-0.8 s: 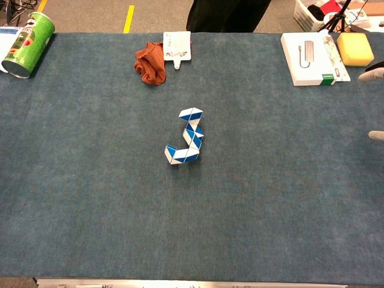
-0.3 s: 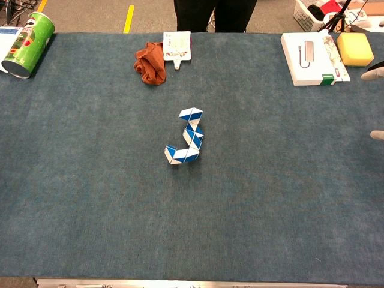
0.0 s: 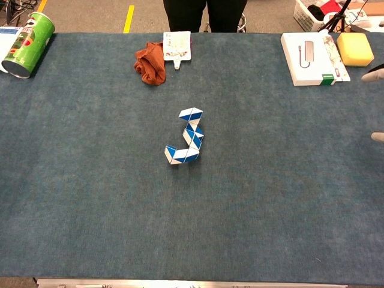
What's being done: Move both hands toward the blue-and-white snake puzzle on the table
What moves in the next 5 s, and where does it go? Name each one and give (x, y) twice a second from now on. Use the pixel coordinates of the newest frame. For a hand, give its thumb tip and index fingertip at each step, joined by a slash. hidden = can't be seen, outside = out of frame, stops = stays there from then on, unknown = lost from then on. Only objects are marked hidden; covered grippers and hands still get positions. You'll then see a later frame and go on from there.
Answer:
right robot hand: (372, 136)/(362, 79) (372, 132)/(368, 91) (368, 130)/(378, 105) (364, 134)/(383, 116) (362, 136)/(383, 120) (361, 133)/(383, 118) (371, 111)/(383, 110) (370, 112)/(383, 110) (357, 131)/(383, 118) (349, 142)/(383, 125) (346, 146)/(383, 129)

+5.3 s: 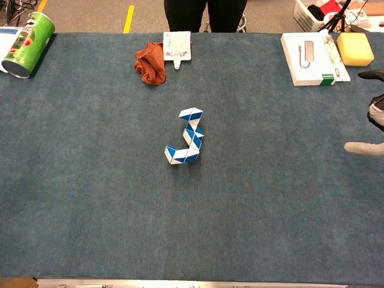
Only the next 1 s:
right robot hand: (345, 146)/(383, 130) (341, 156)/(383, 136) (353, 183)/(383, 151)

